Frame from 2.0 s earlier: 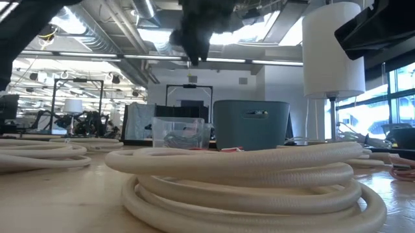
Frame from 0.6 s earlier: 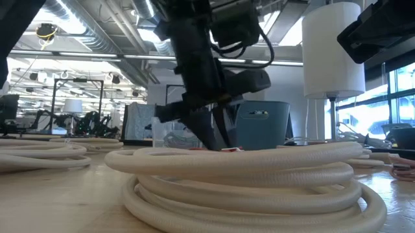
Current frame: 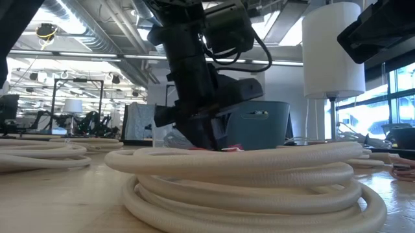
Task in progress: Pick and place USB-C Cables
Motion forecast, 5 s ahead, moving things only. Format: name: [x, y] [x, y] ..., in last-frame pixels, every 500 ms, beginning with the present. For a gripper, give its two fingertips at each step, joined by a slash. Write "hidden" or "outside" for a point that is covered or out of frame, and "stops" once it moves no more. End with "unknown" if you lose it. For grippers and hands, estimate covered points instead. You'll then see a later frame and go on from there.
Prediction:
red coiled cable: [217, 152] [218, 138] [201, 3] [180, 19] [184, 74] [183, 115] [180, 127] [175, 136] [173, 138] stops
robot's left gripper: [210, 159]/[221, 159] [220, 141]/[222, 140] [208, 5]/[209, 3] [189, 22]/[190, 21] [194, 90]/[195, 89] [184, 119]/[185, 119] [180, 133]/[181, 133] [181, 146]/[184, 146] [179, 145]/[188, 143] [183, 110]/[192, 106] [123, 89]/[123, 89]
robot's right gripper: [357, 35]/[353, 38] [357, 35]/[353, 38] [357, 39]/[354, 41] [345, 32]/[343, 34] [344, 35]/[341, 37] [344, 36]/[341, 38] stops

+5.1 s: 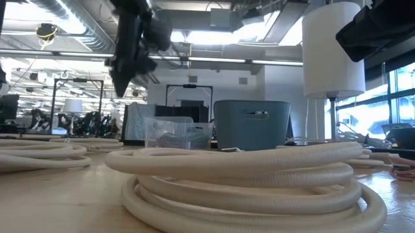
red coiled cable: [171, 140] [173, 140] [176, 140] [179, 140] [182, 140] stops
pink coiled cable: [408, 170] [408, 170] [408, 170] [408, 170] [408, 170] [408, 170] [408, 170] [408, 170] [408, 170] [399, 168] [388, 117]
clear plastic bin: [178, 134] [180, 134] [182, 134] [184, 134] [186, 134] stops
robot's left gripper: [119, 98]/[119, 98] [126, 132]/[126, 132] [144, 130]/[144, 130] [159, 127]/[159, 127] [122, 107]/[122, 107] [169, 9]/[169, 9] outside outside outside stops
robot's right gripper: [345, 38]/[342, 41] [346, 38]/[343, 41] [345, 36]/[342, 39] [345, 36]/[342, 39] [345, 36]/[342, 39] [362, 32]/[359, 35] outside outside outside/[410, 135] outside/[398, 169] outside

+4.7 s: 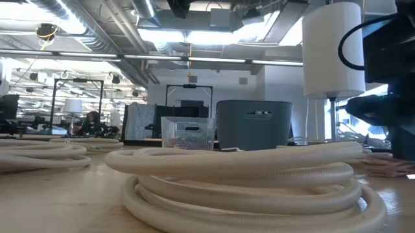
pink coiled cable: [393, 166] [385, 83] hidden hidden hidden hidden hidden hidden [193, 78] [186, 99] [181, 121]
robot's left gripper: outside outside outside outside outside outside outside [236, 16]/[237, 15] [203, 63]/[204, 63] [200, 82]/[200, 82] [201, 119]/[201, 119]
robot's right gripper: outside/[403, 172] [401, 89]/[400, 89] outside outside outside outside outside [328, 16]/[315, 18] [328, 9]/[314, 15] [322, 2]/[309, 9] [322, 1]/[309, 9]

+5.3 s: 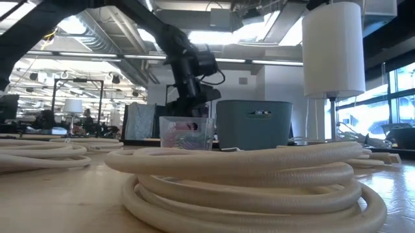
white coiled cable: [86, 145] [86, 145] [86, 145] [86, 145] [86, 145] [86, 145] [86, 145] [86, 144] [82, 141] [113, 118] [172, 61]
robot's left gripper: [198, 130]/[199, 130] [201, 140]/[202, 140] [202, 140]/[207, 139] [206, 108]/[213, 105] [166, 51]/[170, 46] [124, 13]/[121, 7] [62, 87]/[54, 88] [68, 130]/[62, 133] [72, 149]/[67, 152] [75, 124]/[75, 124] [197, 6]/[197, 6]
robot's right gripper: [323, 1]/[309, 9] [322, 1]/[309, 9] [322, 0]/[310, 9] outside/[312, 10] [334, 5]/[319, 15] [335, 7]/[320, 17] [332, 4]/[318, 15] stops

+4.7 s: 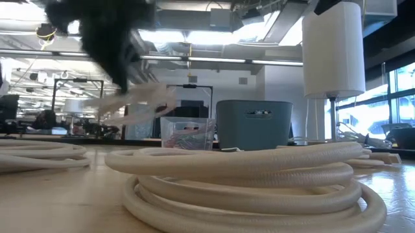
white coiled cable: [134, 104] [197, 32] [234, 3] [254, 2] [266, 1] [267, 1] [268, 1] [275, 6] [275, 22] [261, 44] [252, 67]
robot's left gripper: [124, 94]/[124, 94] outside outside outside outside outside outside outside outside outside outside
robot's right gripper: [331, 2]/[317, 13] outside/[308, 1] outside outside outside outside outside outside [267, 30]/[267, 30] [255, 43]/[255, 43] [245, 72]/[246, 72]

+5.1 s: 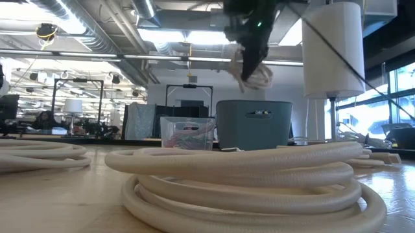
white coiled cable: [250, 71] [246, 88] [244, 104] [251, 114] hidden hidden hidden hidden hidden hidden hidden
robot's right gripper: [244, 81]/[245, 81] [244, 106]/[245, 106] [237, 114]/[237, 114] [235, 127]/[236, 128] [241, 139]/[242, 139] [234, 137]/[237, 138] [245, 140]/[248, 139] [242, 99]/[244, 102] [295, 23]/[285, 44] [384, 80]/[358, 101] [342, 115]/[325, 122]

